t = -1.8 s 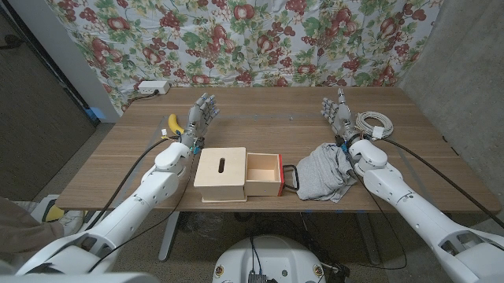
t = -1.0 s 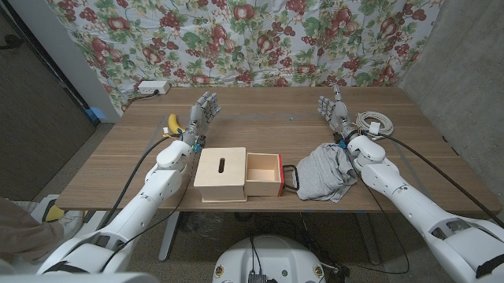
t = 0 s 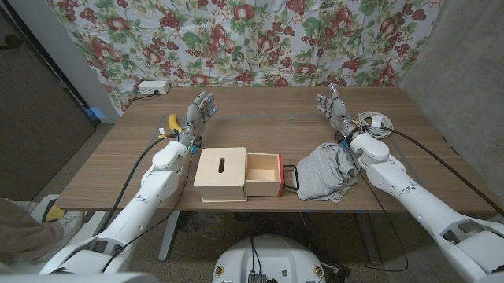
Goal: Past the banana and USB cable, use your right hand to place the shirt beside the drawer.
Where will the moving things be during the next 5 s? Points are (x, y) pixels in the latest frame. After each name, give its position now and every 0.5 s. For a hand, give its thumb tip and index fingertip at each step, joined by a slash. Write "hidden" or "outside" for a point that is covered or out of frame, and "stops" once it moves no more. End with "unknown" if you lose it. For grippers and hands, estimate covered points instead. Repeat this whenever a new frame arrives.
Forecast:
right robot hand: (332, 84)/(318, 95) (329, 85)/(317, 96) (326, 87)/(318, 96) (323, 91)/(319, 96) (320, 94)/(320, 95) (317, 97)/(321, 95) (316, 103)/(321, 96) (315, 106)/(322, 97) (313, 109)/(322, 98) (312, 112)/(322, 99) (313, 116)/(325, 102)

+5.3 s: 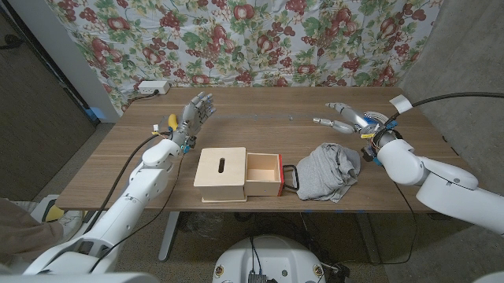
right robot hand: (313, 119)/(326, 105) (314, 125)/(328, 108) (316, 130)/(330, 111) (316, 135)/(330, 116) (315, 140)/(329, 121) (315, 146)/(328, 126) (315, 150)/(328, 129) (314, 153)/(327, 131) (312, 154)/(325, 134) (311, 157)/(323, 137) (310, 160)/(322, 141)

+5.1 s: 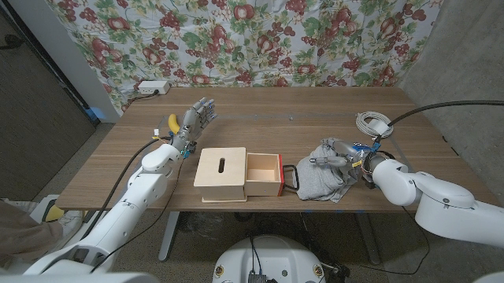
right robot hand: (310, 160)/(322, 141) (310, 163)/(322, 144) (310, 166)/(321, 146) (310, 168)/(321, 148) (311, 170)/(322, 151) (316, 171)/(324, 154) (321, 171)/(325, 156) (323, 171)/(327, 156) (323, 169)/(326, 155) (324, 164)/(325, 150) (324, 157)/(326, 143)

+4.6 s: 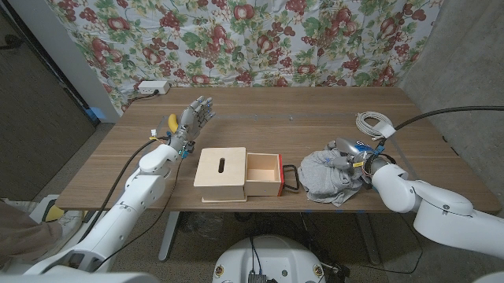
gray shirt: (331, 175) (332, 168) (333, 160) (332, 153) (330, 146) (326, 137) (321, 131) (314, 127) (310, 126) (308, 124) (306, 122)
right robot hand: (324, 163)/(325, 149) (324, 155)/(326, 141) (325, 147)/(326, 133) (325, 140)/(326, 125) (324, 133)/(324, 118) (320, 124)/(318, 108) (315, 119)/(314, 101) (309, 115)/(306, 97) (303, 114)/(301, 97) (302, 112)/(300, 93) (301, 109)/(300, 90)

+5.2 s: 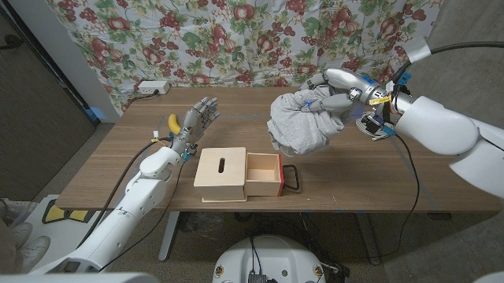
gray shirt: (306, 121) (304, 119) (301, 118) (295, 118) (288, 120) (283, 125) (281, 129) (280, 134) (280, 139) (280, 143) (278, 147)
right robot hand: (300, 108)/(300, 89) (299, 106)/(299, 86) (296, 104)/(296, 83) (291, 104)/(290, 82) (284, 105)/(284, 83) (279, 110)/(279, 88) (277, 115)/(277, 94) (276, 120)/(276, 100) (276, 126)/(275, 106) (275, 130)/(274, 112) (273, 134)/(272, 116)

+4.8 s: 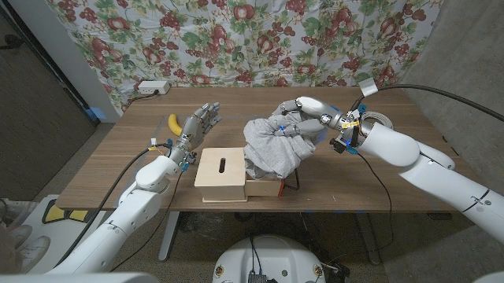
gray shirt: (279, 145) (278, 149) (277, 153) (276, 156) (274, 158) (274, 159) (275, 161) (277, 164) (277, 166) (277, 169) (277, 171)
right robot hand: (274, 133)/(272, 115) (272, 137)/(271, 119) (272, 141)/(269, 123) (270, 144)/(267, 127) (268, 146)/(265, 129) (267, 148)/(265, 132) (269, 150)/(266, 135) (271, 153)/(267, 138) (270, 156)/(266, 142) (270, 159)/(266, 146) (270, 161)/(266, 148)

